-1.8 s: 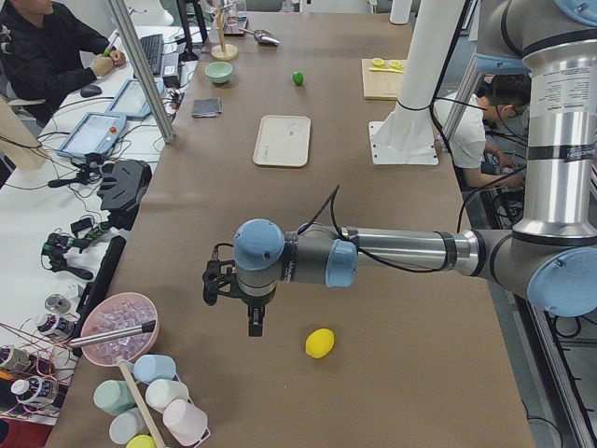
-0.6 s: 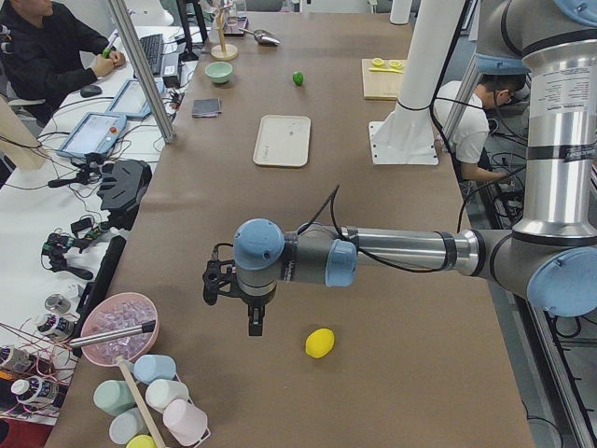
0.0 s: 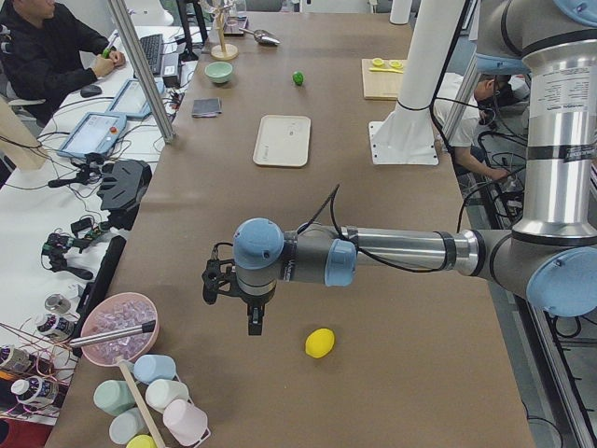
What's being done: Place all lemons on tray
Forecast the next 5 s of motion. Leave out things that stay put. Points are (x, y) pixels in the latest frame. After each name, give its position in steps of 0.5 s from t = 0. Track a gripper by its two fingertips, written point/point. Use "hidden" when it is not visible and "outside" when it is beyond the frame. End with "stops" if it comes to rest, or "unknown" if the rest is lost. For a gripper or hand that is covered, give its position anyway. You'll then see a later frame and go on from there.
robot's left gripper: (255, 326)/(258, 290) (246, 315)/(251, 280) (238, 313)/(244, 277) (247, 332)/(249, 296) (288, 362)/(279, 325) (323, 377)/(308, 342) (332, 382)/(314, 349) (322, 372)/(307, 340) (321, 363)/(308, 332) (322, 360)/(309, 330) (319, 359)/(307, 329)
robot's right gripper: (309, 6)/(311, 0) (305, 4)/outside (303, 7)/(304, 1) (296, 19)/(294, 14) (288, 30)/(287, 24) (283, 34)/(282, 28) (282, 35)/(281, 29) (282, 36)/(281, 31) (281, 39)/(280, 33) stops

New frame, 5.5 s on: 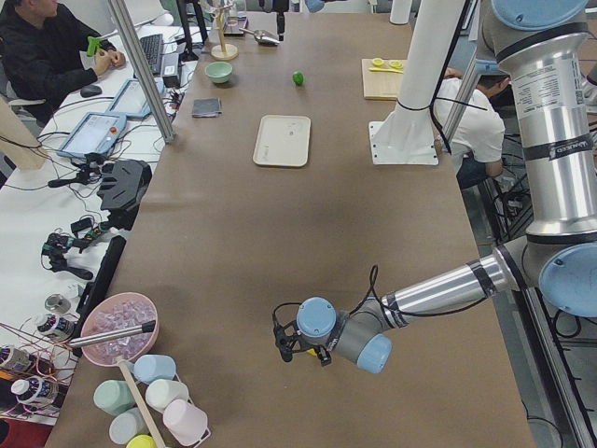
yellow lemon: (319, 343) hidden hidden hidden hidden hidden hidden (257, 148) (260, 147) (262, 144) (265, 141)
robot's left gripper: (321, 355)/(311, 326) (321, 350)/(313, 329) (310, 308)/(301, 288) (280, 273)/(272, 254) (257, 248)/(250, 229) (243, 220)/(237, 201) (245, 186)/(240, 169) (254, 163)/(250, 148) (264, 155)/(259, 141) (265, 154)/(261, 139) (266, 148)/(261, 133)
robot's right gripper: (280, 43)/(279, 37) (279, 42)/(279, 37) (278, 43)/(277, 38) (278, 54)/(277, 47) (280, 62)/(284, 53) (283, 64)/(292, 56) (287, 72)/(298, 64) (291, 76)/(304, 69) (293, 78)/(305, 70) (294, 80)/(304, 74) (292, 79)/(299, 75)

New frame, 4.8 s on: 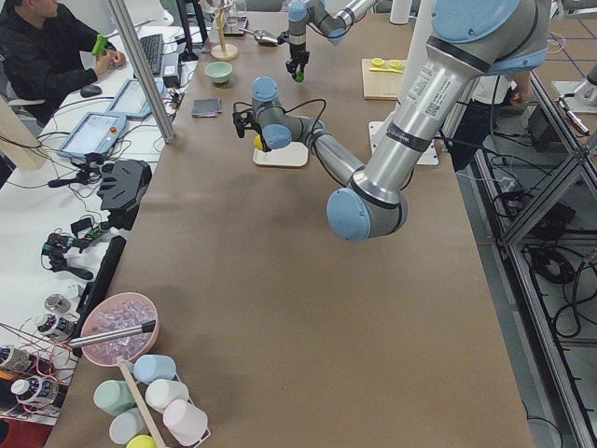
yellow lemon: (262, 142) (271, 138) (279, 133) (284, 137) (288, 143) stops
green lime: (298, 76) hidden hidden hidden (279, 104) hidden hidden hidden hidden (285, 124) (285, 124)
robot's left gripper: (265, 151)/(261, 137) (271, 141)/(266, 126) (280, 140)/(277, 126) (289, 146)/(286, 132) (289, 152)/(286, 139) (284, 153)/(281, 134) (271, 151)/(270, 132) (265, 153)/(264, 133) (257, 163)/(259, 143) (243, 170)/(249, 150) (233, 197)/(238, 176)
robot's right gripper: (294, 80)/(301, 75) (286, 81)/(292, 77) (283, 90)/(288, 86) (279, 100)/(282, 96) (278, 106)/(280, 103) (279, 116)/(282, 112) (281, 124)/(284, 120) (275, 123)/(281, 116) (263, 94)/(269, 89) (268, 63)/(269, 58) (270, 51)/(272, 44)

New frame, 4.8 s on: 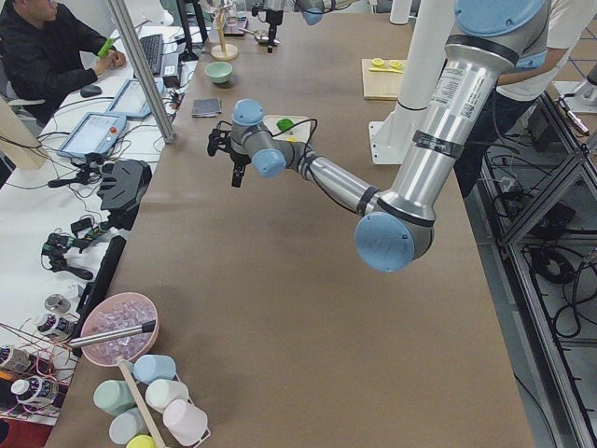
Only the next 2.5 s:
robot's left gripper: (237, 186)/(242, 165) (221, 224)/(230, 202) (221, 271)/(233, 245) (244, 322)/(252, 289) (251, 327)/(257, 292) (249, 326)/(255, 291)
robot's right gripper: (269, 54)/(271, 47) (276, 44)/(277, 36) (290, 28)/(288, 20) (298, 20)/(296, 13) stops

